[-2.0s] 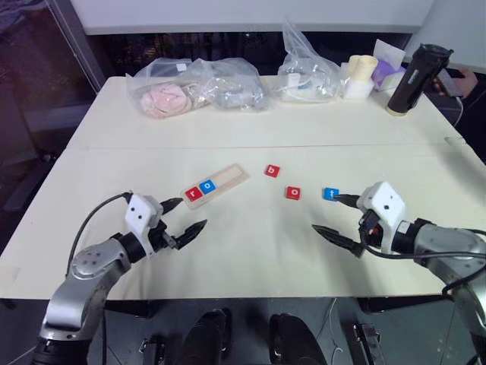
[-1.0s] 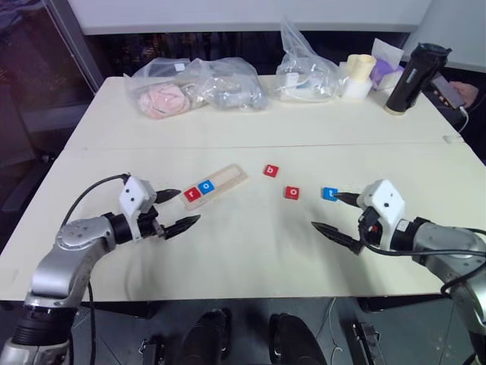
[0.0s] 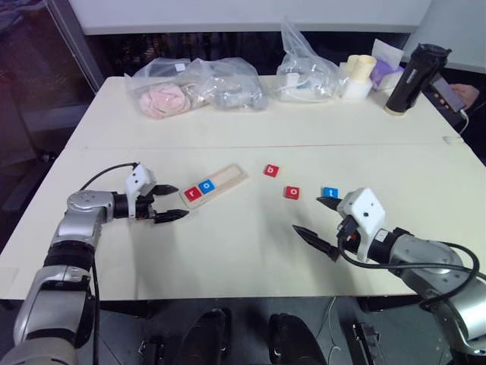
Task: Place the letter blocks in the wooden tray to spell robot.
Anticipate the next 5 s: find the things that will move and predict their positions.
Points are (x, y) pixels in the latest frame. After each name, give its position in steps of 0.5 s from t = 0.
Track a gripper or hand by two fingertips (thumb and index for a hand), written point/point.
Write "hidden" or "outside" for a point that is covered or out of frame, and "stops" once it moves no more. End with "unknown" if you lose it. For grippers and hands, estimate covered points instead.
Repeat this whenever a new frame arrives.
wooden tray: (213, 186) (213, 186) (215, 186) (218, 185) (221, 185) (229, 193) (250, 215) (266, 232) (270, 238) (271, 239) (263, 239)
red letter r block: (192, 194) (192, 194) (193, 193) (197, 192) (200, 192) (207, 199) (225, 218) (238, 232) (241, 236) (242, 237) (234, 238)
blue letter o block: (206, 186) (206, 186) (207, 186) (211, 185) (214, 185) (223, 193) (242, 214) (256, 231) (260, 236) (260, 236) (252, 236)
smartphone with cable: (448, 93) (447, 94) (446, 95) (451, 99) (453, 101) (454, 101) (456, 101) (455, 100) (455, 100) (455, 100) (440, 92)
left gripper: (179, 189)/(190, 212) (185, 187)/(195, 212) (187, 187)/(198, 211) (191, 186)/(204, 208) (195, 185)/(208, 205) (204, 191)/(214, 212) (224, 208)/(229, 233) (238, 221)/(240, 250) (242, 225)/(243, 255) (245, 225)/(245, 259) (232, 227)/(232, 261)
human hand: (451, 86)/(436, 96) (452, 87)/(436, 97) (452, 87)/(436, 98) (457, 91)/(441, 103) (459, 92)/(443, 105) (460, 91)/(444, 104) (461, 91)/(444, 103) (461, 93)/(444, 103) (460, 94)/(444, 104) (460, 94)/(443, 104) (445, 87)/(429, 96)

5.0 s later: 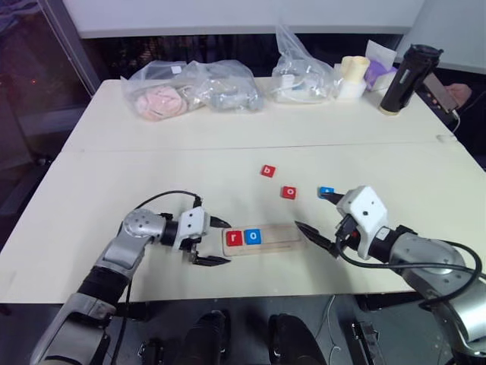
wooden tray: (263, 239) (260, 239) (261, 239) (257, 237) (257, 237) (254, 237) (253, 236) (252, 236) (255, 237) (260, 237) (261, 237)
red letter r block: (234, 238) (232, 239) (232, 239) (229, 237) (228, 237) (225, 237) (224, 237) (222, 237) (226, 237) (230, 237) (232, 236)
blue letter o block: (252, 236) (250, 236) (251, 236) (247, 235) (246, 235) (244, 234) (242, 234) (241, 234) (244, 234) (248, 235) (250, 235)
red letter b block: (268, 171) (265, 170) (266, 170) (262, 170) hidden hidden hidden (310, 151) (329, 214) (324, 224) (327, 228)
red letter o block: (289, 192) (286, 192) (286, 192) (283, 190) hidden hidden hidden (276, 189) (279, 189) (285, 190) (287, 190)
blue letter t block: (326, 193) (323, 192) (323, 192) hidden (320, 190) (315, 188) (314, 188) (313, 188) (316, 188) (323, 190) (325, 191)
smartphone with cable: (440, 92) (435, 90) (435, 90) (432, 87) (431, 87) (425, 85) (423, 84) (422, 83) (428, 85) (437, 86) (441, 86)
left gripper: (232, 227)/(232, 261) (203, 229)/(204, 263) (181, 160)/(196, 189) (181, 153)/(204, 177) (175, 156)/(200, 180) (176, 158)/(200, 183) (182, 160)/(206, 185) (194, 162)/(216, 189) (206, 177)/(220, 209) (210, 205)/(210, 248) (212, 204)/(212, 246)
right gripper: (320, 195)/(295, 221) (315, 194)/(292, 221) (305, 175)/(279, 201) (276, 151)/(251, 156) (273, 161)/(241, 167) (268, 165)/(240, 169) (286, 160)/(267, 162) (318, 151)/(301, 153) (338, 211)/(322, 219) (333, 221)/(317, 230) (343, 207)/(317, 231)
human hand: (445, 87)/(429, 96) (441, 85)/(426, 94) (442, 86)/(427, 94) (438, 82)/(423, 93) (437, 82)/(422, 93) (430, 80)/(416, 90) (429, 78)/(414, 89) (429, 76)/(414, 89) (433, 75)/(419, 89) (443, 81)/(428, 90) (447, 79)/(434, 90)

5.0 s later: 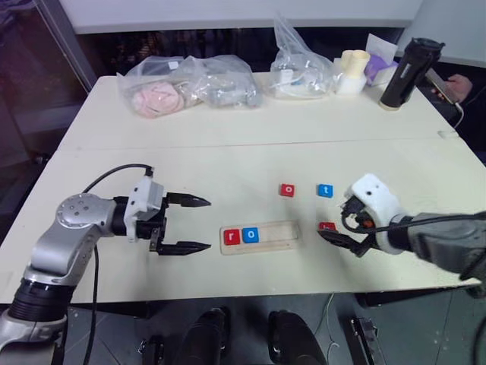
red letter b block: (327, 228) (326, 228) (325, 227) (323, 228) (300, 224) (274, 230) (270, 233) stops
left gripper: (212, 204)/(212, 246) (214, 203)/(213, 245) (214, 200)/(213, 243) (212, 187)/(214, 228) (208, 186)/(213, 224) (210, 189)/(215, 226) (213, 195)/(216, 235) (213, 196)/(216, 236) stops
right gripper: (343, 207)/(317, 231) (336, 217)/(333, 250) (327, 213)/(325, 246) (322, 221)/(320, 236) (300, 215)/(298, 232) (273, 221)/(272, 239) (270, 224)/(269, 242) (270, 223)/(269, 243) (266, 218)/(268, 248) (266, 208)/(265, 241) (266, 196)/(262, 229)
human hand: (447, 79)/(434, 90) (442, 78)/(429, 92) (440, 82)/(426, 94) (437, 82)/(425, 94) (439, 81)/(427, 94) (446, 85)/(433, 94) stops

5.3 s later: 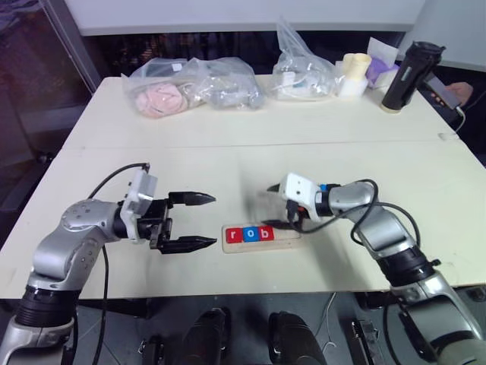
red letter o block: hidden (287, 189) (283, 188) (282, 188) (284, 187) (322, 216) (330, 231) (331, 231) (329, 232) (306, 232) (286, 233)
smartphone with cable: (443, 91) (442, 89) (434, 86) (430, 87) (434, 88) (434, 89) (437, 89) (438, 90) stops
left gripper: (216, 199)/(218, 240) (218, 200)/(219, 241) (219, 200)/(221, 240) (219, 199)/(222, 240) (219, 198)/(222, 239) (222, 201)/(224, 242) (225, 200)/(225, 242) (226, 198)/(227, 240) stops
right gripper: (267, 189)/(260, 221) (291, 166)/(270, 184) (296, 178)/(269, 189) (292, 183)/(269, 190) (293, 184)/(276, 191) (330, 212)/(314, 221) (346, 213)/(329, 235) (334, 216)/(329, 246) (328, 222)/(327, 245) (305, 223)/(304, 241) (284, 224)/(285, 242)
human hand: (446, 87)/(434, 95) (447, 85)/(436, 92) (438, 79)/(428, 91) (434, 81)/(423, 91) (437, 81)/(425, 93) (438, 80)/(426, 93) (443, 84)/(428, 94) (443, 85)/(429, 94) stops

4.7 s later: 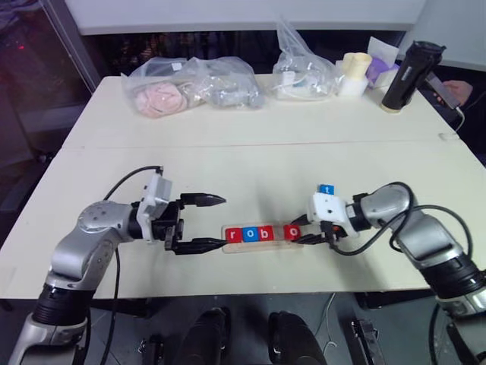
red letter o block: (292, 232) (285, 232) (282, 230) (281, 232) (283, 232) (282, 231) (282, 230) (280, 230) (276, 231) stops
right gripper: (291, 223)/(291, 241) (283, 224)/(284, 241) (280, 222)/(280, 239) (276, 213)/(280, 248) (280, 202)/(283, 236) (283, 207)/(283, 240) (283, 206)/(285, 240) (290, 198)/(289, 230) (289, 194)/(289, 226) (299, 184)/(296, 216) (335, 169)/(312, 186)

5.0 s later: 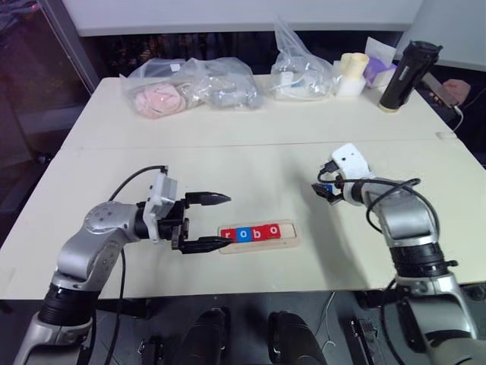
blue letter t block: (325, 190) (325, 190) (327, 191) (330, 225) (330, 227) (331, 228) (328, 226) (308, 218) (292, 228) stops
right gripper: (335, 169)/(312, 186) (336, 182)/(308, 194) (336, 189)/(319, 194) (338, 221)/(322, 230) (347, 208)/(323, 236) (336, 212)/(323, 240) (325, 212)/(320, 239) (307, 209)/(305, 226) (291, 219)/(290, 237) stops

